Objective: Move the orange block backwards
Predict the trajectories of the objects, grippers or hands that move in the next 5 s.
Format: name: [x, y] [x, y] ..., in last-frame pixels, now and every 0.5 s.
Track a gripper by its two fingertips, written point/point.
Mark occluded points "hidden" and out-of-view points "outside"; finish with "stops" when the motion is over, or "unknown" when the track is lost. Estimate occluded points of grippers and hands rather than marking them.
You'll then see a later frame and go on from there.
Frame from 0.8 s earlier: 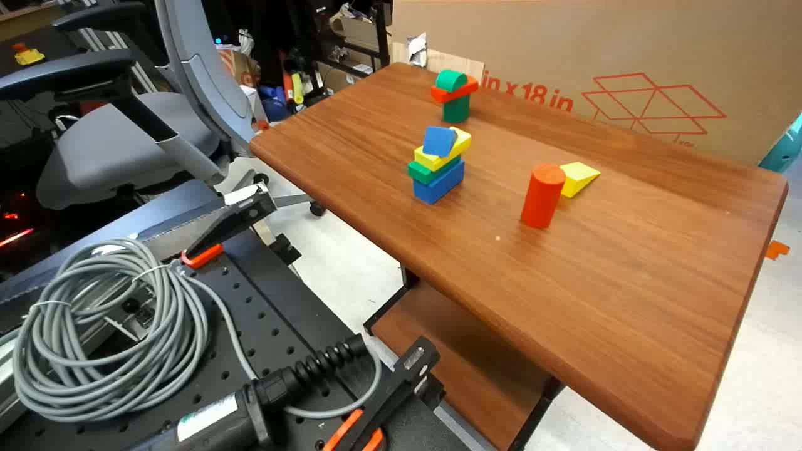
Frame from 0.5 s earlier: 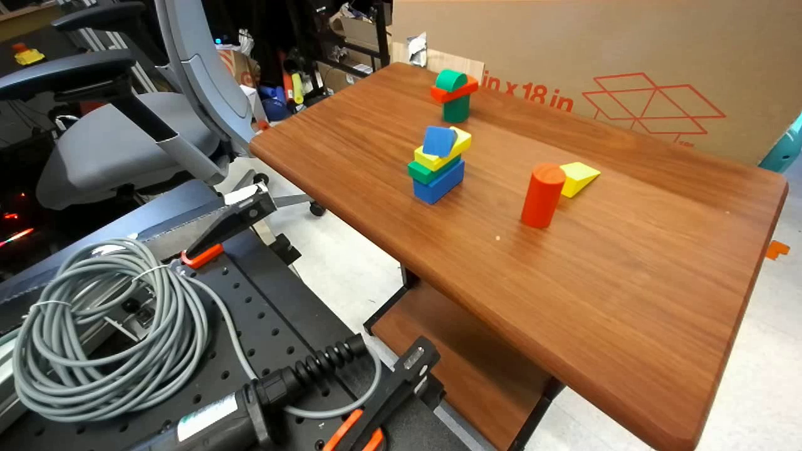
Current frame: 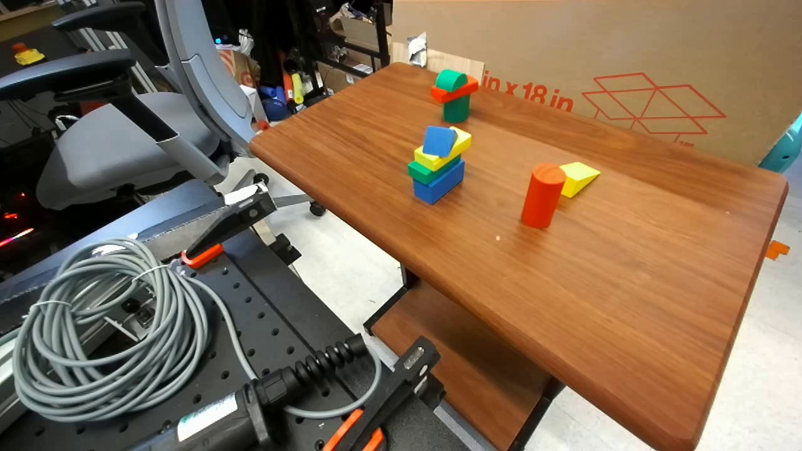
gripper: outside outside outside outside outside outside outside [682, 90]/[564, 55] [685, 159]/[571, 122] [642, 190]/[545, 155] [610, 201]/[523, 166]

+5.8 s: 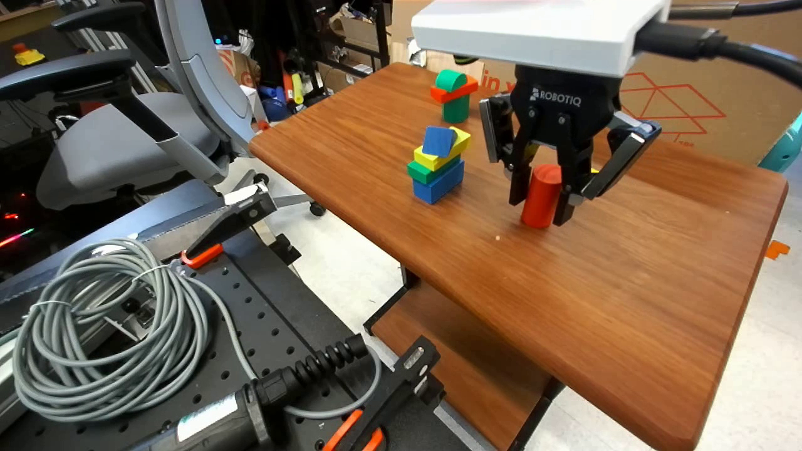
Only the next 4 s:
orange cylinder block: [543, 197] [549, 183] [556, 54] [574, 15] [562, 61] [549, 97] [541, 119] [541, 126] [543, 127]
gripper: [561, 223]/[517, 203] [554, 208]/[525, 196] [564, 75]/[533, 66] [586, 29]/[554, 24] [563, 91]/[536, 85] [558, 110]/[532, 105] [546, 141]/[522, 135] [556, 139]/[515, 129] [604, 37]/[520, 32]

